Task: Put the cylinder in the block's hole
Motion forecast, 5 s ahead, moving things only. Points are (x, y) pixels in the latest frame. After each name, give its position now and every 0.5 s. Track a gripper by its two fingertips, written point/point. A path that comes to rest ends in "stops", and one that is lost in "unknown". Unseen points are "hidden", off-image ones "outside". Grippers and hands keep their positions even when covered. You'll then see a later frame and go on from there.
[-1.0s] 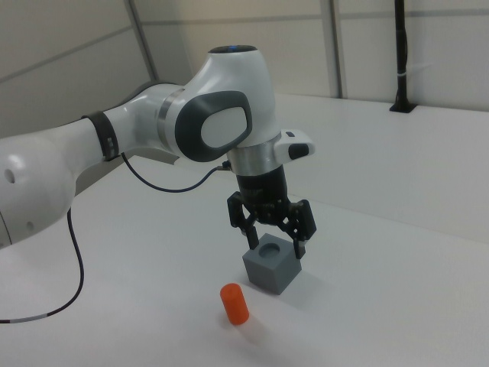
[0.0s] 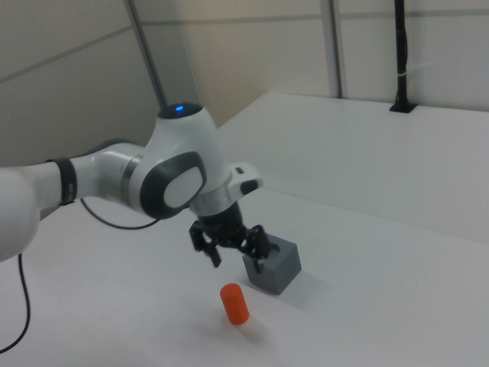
orange cylinder: (235, 304) (235, 304) (235, 304) (248, 262) (262, 239) (277, 229) (272, 233) (267, 238) stops
gripper: (260, 269)/(221, 265) (242, 290)/(204, 287) (248, 300)/(216, 299) (248, 267)/(229, 267) (271, 229)/(251, 227) (285, 224)/(266, 222) (276, 225)/(257, 223) (273, 232)/(254, 230) (275, 234)/(249, 231) (278, 235)/(239, 228) (286, 248)/(246, 238)

